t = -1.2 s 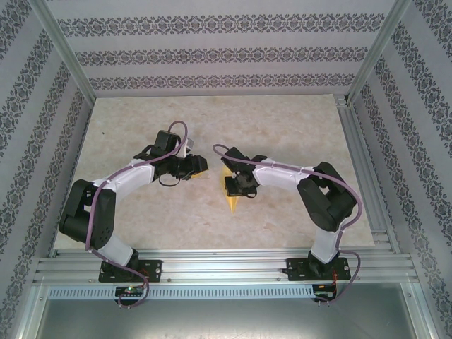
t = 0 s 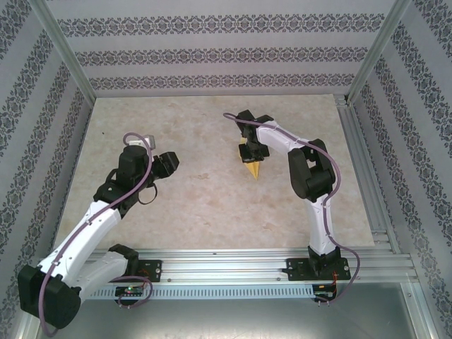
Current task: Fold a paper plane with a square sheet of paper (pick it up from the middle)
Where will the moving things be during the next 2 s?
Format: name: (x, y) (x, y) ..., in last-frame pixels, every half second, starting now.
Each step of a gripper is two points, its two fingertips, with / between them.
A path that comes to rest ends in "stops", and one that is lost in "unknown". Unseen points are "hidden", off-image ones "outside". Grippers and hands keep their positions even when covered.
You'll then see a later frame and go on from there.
robot's left gripper: (165, 161)/(176, 157) (152, 165)/(172, 159) (120, 168)/(147, 163) (130, 158)/(155, 157) (132, 157)/(156, 156)
robot's right gripper: (251, 162)/(252, 161) (250, 151)/(260, 150) (309, 160)/(337, 165) (301, 155)/(325, 158) (302, 150)/(327, 154)

